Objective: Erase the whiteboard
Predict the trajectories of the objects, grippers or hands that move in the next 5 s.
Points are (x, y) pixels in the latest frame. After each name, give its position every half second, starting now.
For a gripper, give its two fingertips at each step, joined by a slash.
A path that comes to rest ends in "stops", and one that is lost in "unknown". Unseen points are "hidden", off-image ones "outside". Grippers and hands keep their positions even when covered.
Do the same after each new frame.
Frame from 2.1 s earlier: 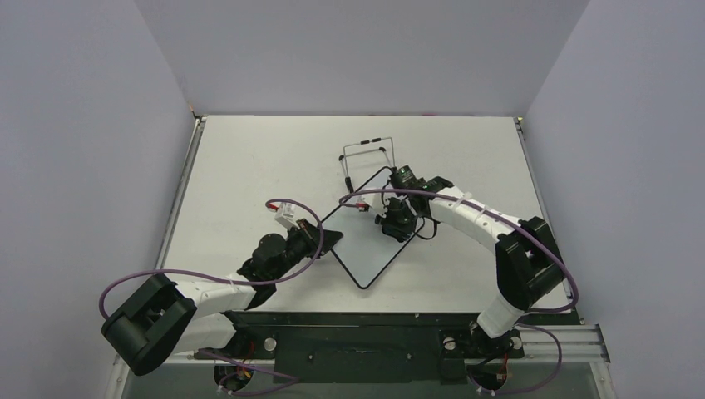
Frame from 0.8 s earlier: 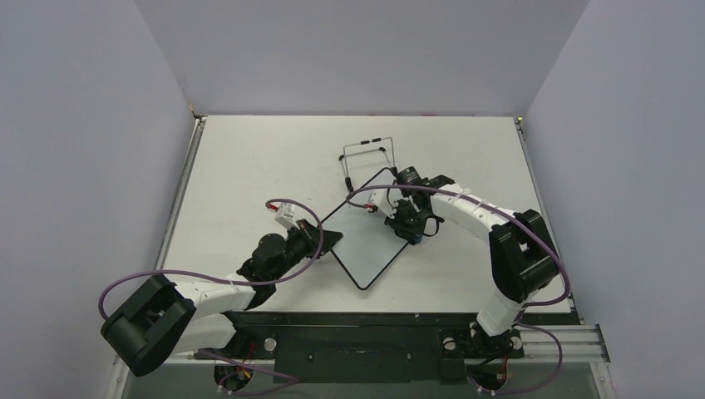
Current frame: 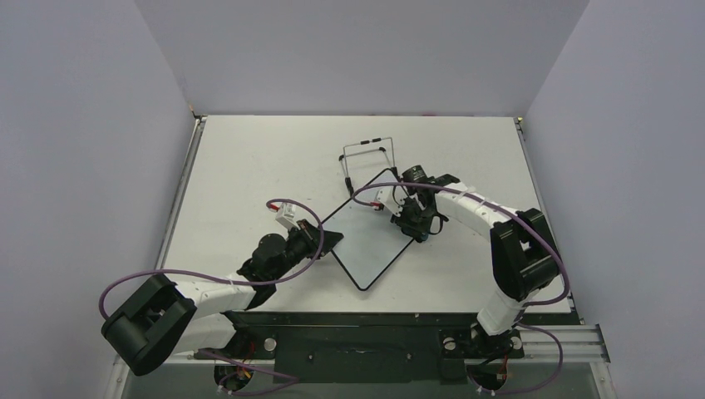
blue bone-shaped eraser: (416, 233) (419, 233) (421, 232) (423, 231) (424, 230) (424, 226) (419, 217) (421, 229) (425, 218) (425, 225) (425, 231)
robot's right gripper: (414, 236)/(415, 232) (409, 213)/(411, 210) (411, 236)/(412, 233) (419, 227)/(421, 224) (412, 221)/(414, 218) (417, 236)/(418, 233) (419, 217)/(421, 214) (413, 227)/(415, 224) (423, 227)/(425, 224) (413, 209)/(415, 206) (426, 236)/(428, 233)

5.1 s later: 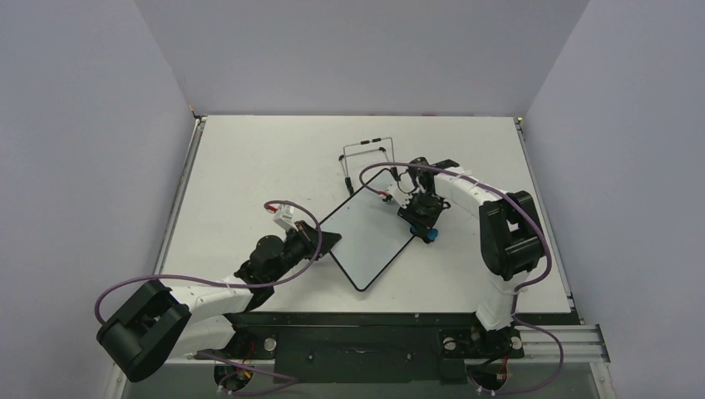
blue bone-shaped eraser: (425, 233) (425, 233) (426, 226) (424, 215) (422, 223) (427, 218) (422, 213) (410, 228) (392, 238) (378, 210) (357, 208)
robot's right gripper: (423, 236)/(424, 233) (422, 218)/(424, 215) (418, 222)/(420, 220) (429, 236)/(431, 234) (414, 206)/(416, 203) (429, 231)/(431, 228) (416, 212)/(418, 209) (421, 236)/(422, 234) (386, 252)/(387, 248) (380, 208)/(382, 205) (370, 193)/(372, 190)

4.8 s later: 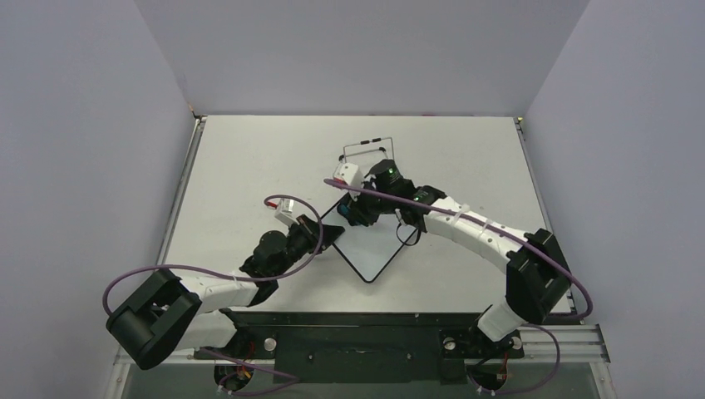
black-framed whiteboard: (371, 223) (371, 223) (365, 212) (363, 212) (358, 206) (363, 207) (372, 221) (373, 225) (366, 212) (348, 183) (346, 159)
blue bone-shaped eraser: (348, 213) (374, 198) (400, 193) (375, 217) (397, 199) (362, 216) (365, 187) (374, 212) (451, 196) (492, 225) (489, 240)
robot's left gripper: (343, 228)/(343, 228) (342, 229)/(342, 229) (335, 222)/(335, 222) (335, 221)/(335, 221) (331, 220)/(331, 220) (334, 219)/(334, 219) (341, 228)/(341, 228) (340, 232)/(340, 232) (334, 223)/(334, 223) (306, 184)/(306, 184) (312, 162)/(312, 162)
robot's right gripper: (349, 215)/(351, 212) (375, 204)/(377, 202) (392, 200)/(394, 198) (355, 240)/(356, 236) (410, 198)/(412, 196) (352, 228)/(353, 225) (389, 179)/(392, 177) (358, 208)/(360, 205) (448, 193)/(451, 191) (489, 238)/(492, 237) (481, 242)/(501, 236)

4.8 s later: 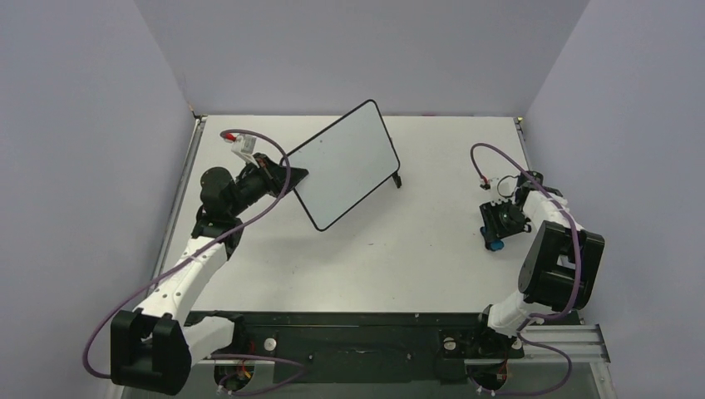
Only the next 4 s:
black-framed whiteboard: (343, 164) (353, 147) (364, 135) (372, 144) (370, 148) stops
blue bone-shaped eraser: (491, 238) (483, 242) (477, 246) stops
robot's left gripper: (306, 169)/(306, 169) (317, 145)/(317, 145) (329, 135)/(329, 135) (339, 138)/(339, 138) (340, 140)/(340, 140) (332, 141)/(335, 144) (313, 135)/(320, 138) (233, 125)/(248, 125) (234, 189)/(251, 185)
robot's right gripper: (486, 241)/(496, 238) (482, 222)/(505, 214) (466, 223)/(486, 215) (465, 224)/(485, 217) (465, 225)/(485, 217) (464, 226)/(484, 218) (464, 226)/(484, 219) (503, 203)/(536, 200) (524, 187)/(562, 190)

